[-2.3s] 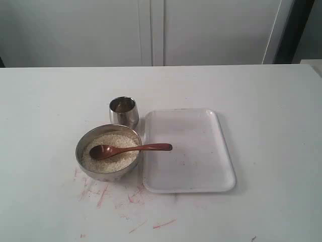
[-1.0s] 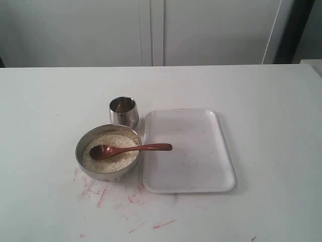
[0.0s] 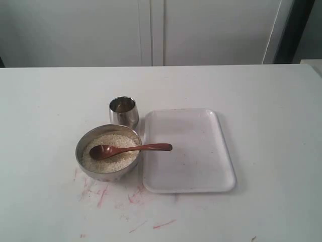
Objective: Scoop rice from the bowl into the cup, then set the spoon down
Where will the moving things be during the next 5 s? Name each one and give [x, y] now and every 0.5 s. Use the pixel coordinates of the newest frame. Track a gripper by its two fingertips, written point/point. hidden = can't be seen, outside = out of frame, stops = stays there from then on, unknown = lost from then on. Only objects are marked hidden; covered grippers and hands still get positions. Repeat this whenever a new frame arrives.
robot's right gripper: outside outside outside outside outside outside outside [184, 19]/[184, 19] [181, 83]/[181, 83] [182, 109]/[182, 109] [168, 133]/[171, 121]

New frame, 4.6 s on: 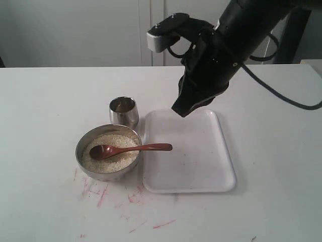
robot's right gripper: [179, 113]/[179, 113] [164, 141]/[168, 122] [164, 157]/[165, 133] [154, 170]/[155, 145] [159, 165]/[159, 140] [157, 165]/[158, 141] [154, 161]/[155, 139] [154, 161]/[155, 139] [154, 165]/[156, 144] [154, 162]/[156, 147] [154, 160]/[156, 148]

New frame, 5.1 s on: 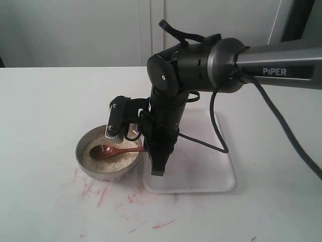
brown wooden spoon: [130, 152] [131, 151] [142, 113] [130, 136] [127, 144] [126, 150] [124, 152] [125, 153] [126, 153] [131, 150] [133, 143]
robot's right gripper: [155, 159]/[156, 149] [159, 153]/[159, 145] [170, 110]/[169, 100] [167, 126]/[165, 116] [167, 132]/[165, 122] [162, 143]/[160, 133] [161, 148]/[160, 138] [158, 156]/[159, 146] [151, 161]/[153, 151] [152, 162]/[155, 152] [152, 150]/[157, 141]

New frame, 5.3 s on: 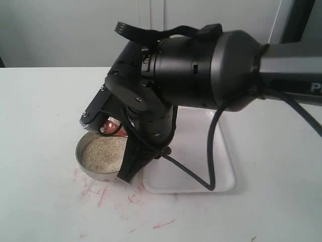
brown wooden spoon: [135, 137] [149, 126] [151, 100] [149, 95] [150, 94] [153, 96] [154, 92] [154, 91] [154, 94] [153, 94] [151, 95]
robot's right gripper: [152, 153]/[157, 144] [163, 139]/[169, 131] [166, 111]/[172, 104] [163, 109]/[168, 102] [162, 109]/[167, 102] [169, 109]/[173, 102] [169, 102]/[173, 95] [168, 98]/[171, 90] [175, 97]/[176, 89] [174, 93]/[173, 85] [173, 86]/[172, 78]

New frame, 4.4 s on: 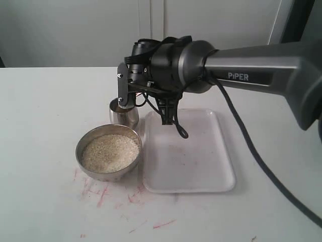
brown wooden spoon: [153, 94] [151, 95] [150, 95] [148, 94] [154, 78] [170, 57] [185, 49] [188, 84] [182, 114] [181, 130] [184, 139]
robot's right gripper: [174, 93]/[174, 85] [174, 89]/[173, 81] [169, 84]/[167, 76] [171, 81]/[169, 73] [171, 93]/[176, 86] [184, 68]/[193, 61] [194, 79]/[207, 77] [189, 108]/[201, 109] [182, 136]/[193, 135] [184, 157]/[194, 155] [185, 163]/[195, 162]

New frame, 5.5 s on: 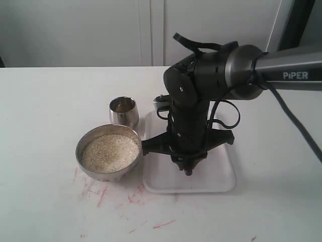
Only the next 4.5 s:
brown wooden spoon: [180, 144] [179, 148] [178, 150] stops
robot's right gripper: [181, 167]/[190, 166] [180, 171]/[189, 170] [178, 172]/[187, 171] [178, 172]/[187, 171] [178, 174]/[191, 172] [185, 158]/[185, 158] [186, 72]/[186, 72] outside outside outside

